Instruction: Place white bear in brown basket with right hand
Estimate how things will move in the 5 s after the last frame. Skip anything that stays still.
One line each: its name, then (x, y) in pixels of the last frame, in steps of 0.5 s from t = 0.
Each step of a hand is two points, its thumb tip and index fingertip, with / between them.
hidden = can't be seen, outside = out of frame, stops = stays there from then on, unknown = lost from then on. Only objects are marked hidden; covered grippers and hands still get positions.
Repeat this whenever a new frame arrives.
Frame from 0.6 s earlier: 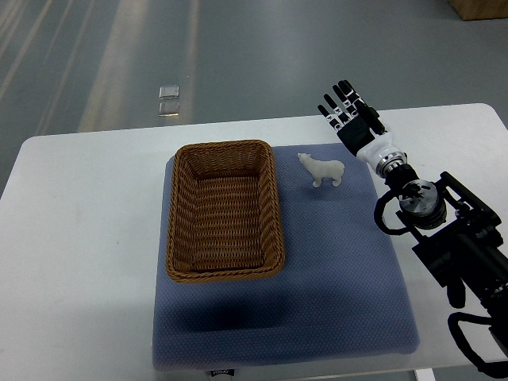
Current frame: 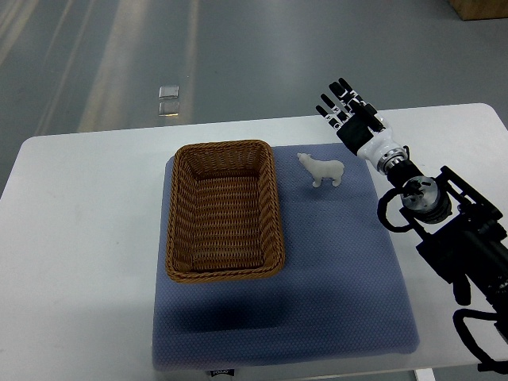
white toy bear: (322, 170) (322, 170) (322, 170) (322, 170) (323, 161) (327, 126) (292, 68) (221, 132) (221, 168) (229, 186) (230, 196)
black and white robot hand: (355, 102)/(341, 79) (344, 126)/(324, 97) (332, 151)/(307, 114) (322, 172)/(298, 136) (318, 177)/(302, 150) (322, 141)/(312, 114) (291, 86)/(279, 53) (220, 151)/(207, 117) (217, 185)/(207, 153) (224, 203)/(216, 172) (219, 204)/(206, 173)

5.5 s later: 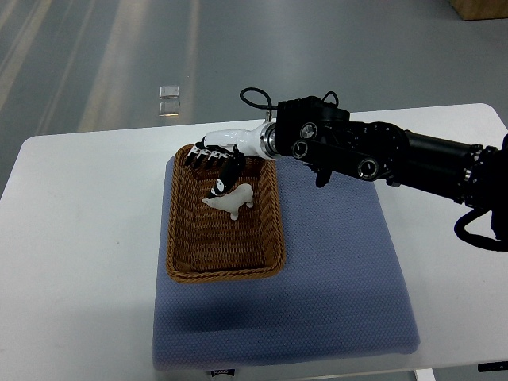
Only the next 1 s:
black and white robot hand: (210, 196)/(187, 164) (232, 109)/(231, 71) (365, 75)/(342, 52)

